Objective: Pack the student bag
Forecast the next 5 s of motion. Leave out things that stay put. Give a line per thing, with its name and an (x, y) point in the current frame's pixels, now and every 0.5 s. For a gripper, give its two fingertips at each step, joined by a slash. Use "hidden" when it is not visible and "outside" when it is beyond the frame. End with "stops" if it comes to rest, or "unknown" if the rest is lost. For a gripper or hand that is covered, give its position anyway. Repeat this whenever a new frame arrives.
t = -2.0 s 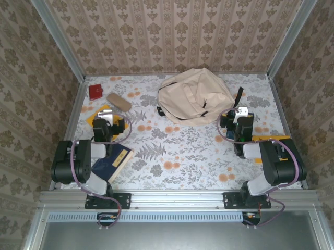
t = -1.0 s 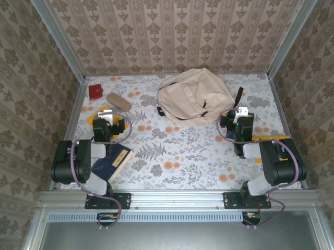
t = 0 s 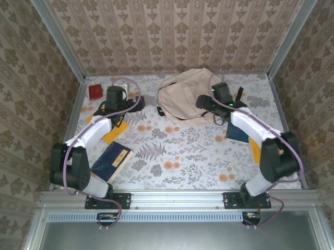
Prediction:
beige backpack: (195, 97) (193, 100) (186, 109) (180, 123) (178, 122) (171, 119) (167, 118) stops
robot's left gripper: (123, 102)/(140, 100) (129, 109)/(144, 106) (124, 109)/(138, 106) (142, 114)/(152, 112) (164, 127)/(169, 126) (154, 131)/(160, 130) (159, 130)/(166, 129) (171, 113)/(176, 113) stops
robot's right gripper: (201, 102)/(216, 107) (165, 106)/(177, 108) (157, 132)/(169, 130) (178, 130)/(190, 130) (200, 129)/(212, 133) (190, 123)/(201, 126) (188, 116)/(200, 116) (192, 120)/(199, 119) (191, 119)/(196, 118) (195, 116)/(200, 115) (192, 116)/(198, 115)

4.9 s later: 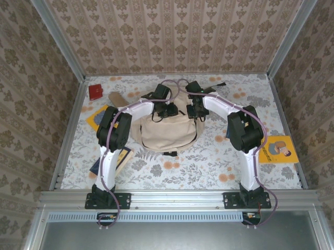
beige backpack: (166, 119) (166, 119) (166, 119) (166, 119) (166, 119) (166, 117) (167, 115) (167, 115) (170, 113) stops
robot's left gripper: (172, 114)/(175, 114) (173, 114)/(176, 113) (179, 109)/(181, 108) (184, 109)/(185, 109) (184, 108)/(185, 108) (184, 108)/(185, 108) (184, 107)/(187, 107) (182, 116)/(183, 116) (193, 122)/(193, 122) (194, 121)/(194, 121) (177, 113)/(183, 112)
robot's right gripper: (192, 116)/(198, 115) (192, 116)/(198, 116) (194, 116)/(194, 116) (196, 117)/(197, 117) (201, 127)/(202, 127) (194, 142)/(194, 142) (188, 141)/(188, 141) (196, 134)/(196, 134) (190, 140)/(190, 140) (180, 142)/(183, 143) (194, 131)/(203, 137)

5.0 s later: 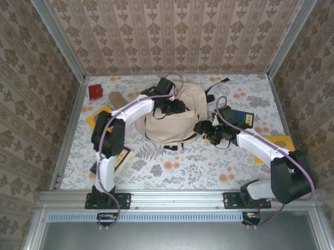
beige backpack: (171, 113) (171, 112) (170, 112) (170, 112) (170, 111) (170, 111) (172, 111) (179, 111) (183, 113) stops
robot's left gripper: (178, 113)/(184, 111) (175, 140)/(182, 140) (182, 149)/(188, 148) (179, 147)/(184, 146) (179, 146)/(179, 146) (168, 141)/(168, 141) (156, 139)/(156, 139) (176, 140)/(176, 140) (188, 138)/(188, 138) (188, 139)/(188, 139) (173, 134)/(173, 134)
robot's right gripper: (194, 131)/(203, 137) (190, 127)/(196, 134) (189, 128)/(192, 132) (188, 129)/(191, 132) (189, 128)/(191, 131) (192, 128)/(194, 129) (201, 124)/(203, 125) (204, 125)/(211, 133) (197, 125)/(203, 136) (196, 127)/(201, 137) (200, 132)/(201, 135)

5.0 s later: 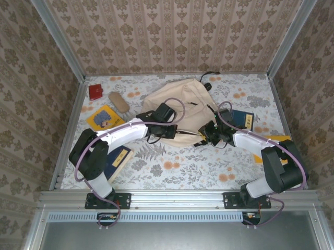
beige backpack: (182, 113) (182, 113) (183, 113) (183, 113) (185, 114) (186, 114) (186, 114) (186, 114) (185, 112) (181, 109) (178, 107)
robot's left gripper: (172, 134)/(172, 134) (166, 132)/(166, 132) (163, 130)/(163, 130) (166, 130)/(166, 130) (171, 134)/(171, 134) (182, 140)/(182, 140) (181, 140)/(181, 140) (176, 138)/(176, 138) (169, 134)/(169, 134) (152, 124)/(152, 124) (129, 121)/(142, 119)
robot's right gripper: (200, 132)/(201, 135) (203, 134)/(203, 134) (203, 133)/(203, 134) (206, 133)/(206, 134) (206, 128)/(214, 137) (195, 135)/(203, 145) (195, 140)/(197, 144) (197, 143)/(197, 144) (196, 141)/(199, 144) (190, 124)/(201, 131) (186, 125)/(199, 130)

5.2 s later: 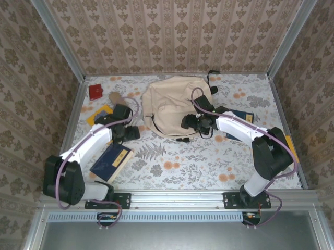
navy book with yellow label: (112, 162) (123, 156) (134, 150) (136, 149) (140, 149) (146, 151) (147, 152) (148, 152) (150, 148) (145, 142) (142, 126)
robot's left gripper: (122, 139)/(135, 135) (121, 163)/(134, 157) (144, 147)/(156, 140) (117, 148)/(129, 139) (122, 155)/(134, 147) (133, 159)/(141, 155) (132, 159)/(140, 154) (136, 159)/(143, 155) (141, 153)/(146, 149) (142, 149)/(143, 148) (136, 132)/(137, 131)
robot's right gripper: (185, 126)/(198, 130) (183, 126)/(195, 130) (183, 126)/(196, 130) (166, 137)/(178, 138) (152, 145)/(164, 144) (155, 148)/(164, 147) (160, 151)/(163, 150) (160, 150)/(162, 150) (161, 148)/(163, 148) (159, 148)/(165, 148) (160, 129)/(175, 132)

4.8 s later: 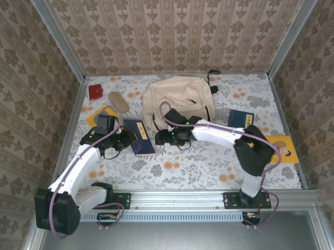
navy book with yellow label: (139, 137) (146, 110) (149, 102) (167, 104) (194, 112) (221, 120) (231, 124) (228, 124) (228, 124) (228, 123) (226, 118)
robot's left gripper: (134, 140)/(135, 139) (142, 114)/(143, 113) (149, 103)/(149, 101) (149, 108)/(150, 103) (151, 118)/(162, 113) (185, 122)/(194, 126) (188, 125)/(196, 128) (192, 128)/(196, 130) (194, 128)/(194, 128) (191, 117)/(191, 117) (194, 97)/(194, 97)
robot's right gripper: (159, 142)/(171, 143) (164, 117)/(176, 125) (158, 106)/(161, 115) (161, 108)/(161, 109) (191, 115)/(193, 116) (231, 122)/(232, 124) (229, 127)/(230, 128) (228, 127)/(229, 128) (228, 127)/(229, 128) (228, 127)/(229, 128) (228, 123)/(230, 124)

